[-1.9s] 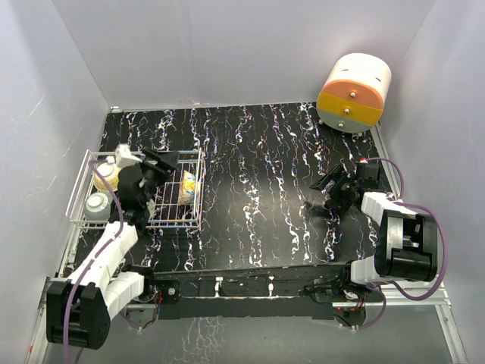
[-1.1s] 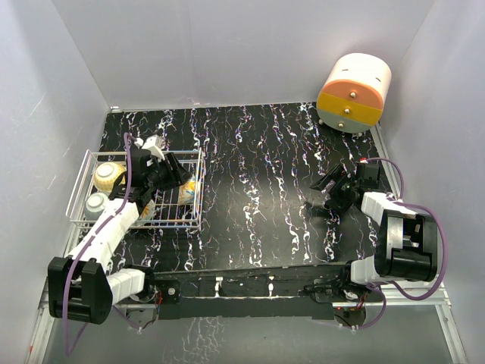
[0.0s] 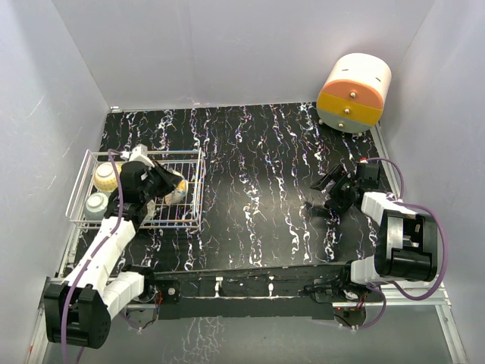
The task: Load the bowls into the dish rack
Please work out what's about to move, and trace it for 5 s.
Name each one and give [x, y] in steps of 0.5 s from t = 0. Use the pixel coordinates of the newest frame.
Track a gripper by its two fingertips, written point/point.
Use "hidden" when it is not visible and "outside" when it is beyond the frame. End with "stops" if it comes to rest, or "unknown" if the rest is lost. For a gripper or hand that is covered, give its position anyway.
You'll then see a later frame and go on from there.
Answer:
bowl with orange and blue floral pattern: [176, 188] [180, 178] [186, 175] [183, 173] [183, 167] [190, 168] [190, 168] [190, 168] [190, 168] [183, 173] [178, 177]
robot's left gripper: [180, 178]/[182, 178] [179, 168]/[180, 167] [182, 166]/[183, 165] [179, 165]/[179, 164] [176, 175]/[177, 169] [173, 187]/[179, 175] [168, 159]/[182, 152] [180, 165]/[194, 163] [187, 167]/[195, 165] [189, 169]/[191, 168] [180, 171]/[181, 170]

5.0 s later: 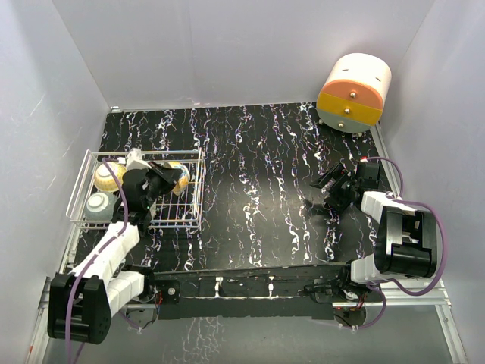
bowl with orange and blue floral pattern: [177, 177] [175, 167] [176, 166] [179, 167] [186, 170] stops
robot's left gripper: [180, 170]/[181, 169] [175, 165]/[176, 164] [177, 163]/[178, 162] [177, 162]/[177, 162] [171, 173]/[173, 167] [174, 166]/[183, 156] [165, 154]/[181, 145] [115, 151]/[139, 139] [81, 161]/[110, 146] [70, 167]/[99, 151] [64, 173]/[94, 157]
robot's right gripper: [311, 184]/[325, 200] [311, 184]/[325, 200] [312, 185]/[326, 200] [312, 185]/[326, 200] [312, 184]/[326, 200] [312, 184]/[326, 200] [296, 184]/[315, 194] [231, 157]/[252, 156] [193, 168]/[210, 158] [164, 180]/[174, 166] [170, 191]/[177, 176]

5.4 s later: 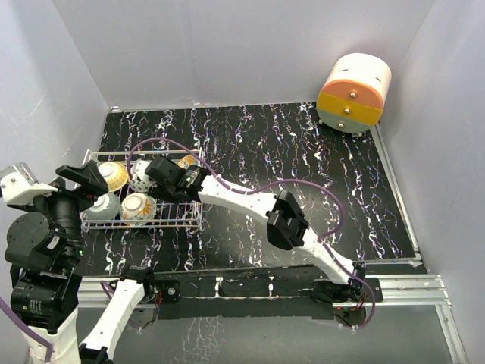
bowl with orange and blue floral pattern: [186, 171] [186, 170] [185, 168] [180, 168] [176, 171] [170, 178] [163, 191] [165, 190] [165, 191] [163, 192] [160, 190]
robot's left gripper: [64, 175]/[93, 158] [62, 176]/[92, 160] [59, 181]/[88, 164] [59, 181]/[88, 164] [58, 182]/[87, 165] [55, 181]/[84, 163] stops
robot's right gripper: [172, 193]/[178, 177] [177, 192]/[182, 176] [178, 184]/[179, 182] [170, 182]/[171, 180] [162, 173]/[163, 172] [163, 172]/[164, 172] [162, 182]/[162, 182] [162, 179]/[163, 180] [164, 178]/[165, 179] [161, 179]/[162, 180] [160, 179]/[164, 182]

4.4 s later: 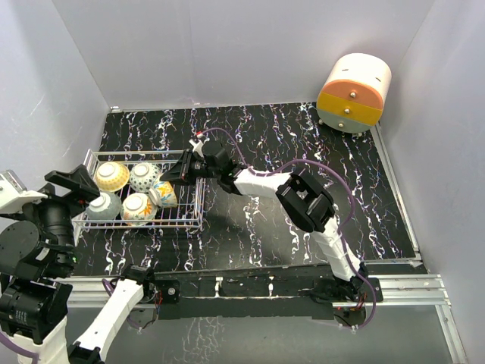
bowl with orange and blue floral pattern: [164, 193] [160, 190] [163, 188] [167, 186] [170, 186] [171, 186] [171, 186] [173, 189] [180, 192] [184, 194] [184, 193]
robot's left gripper: [53, 180]/[83, 162] [53, 179]/[83, 161] [53, 179]/[83, 161] [53, 179]/[83, 161] [55, 179]/[85, 161] [57, 178]/[87, 161] [58, 178]/[88, 161] [58, 178]/[88, 161] [57, 179]/[87, 162] [66, 172]/[101, 154] [85, 164]/[120, 150]
robot's right gripper: [161, 180]/[162, 181] [161, 178]/[163, 180] [164, 177]/[169, 180] [175, 174]/[179, 176] [182, 173]/[186, 175] [182, 178]/[187, 178] [173, 179]/[179, 178] [172, 176]/[177, 175] [178, 175]/[184, 175] [180, 174]/[194, 170] [209, 141]/[238, 136]

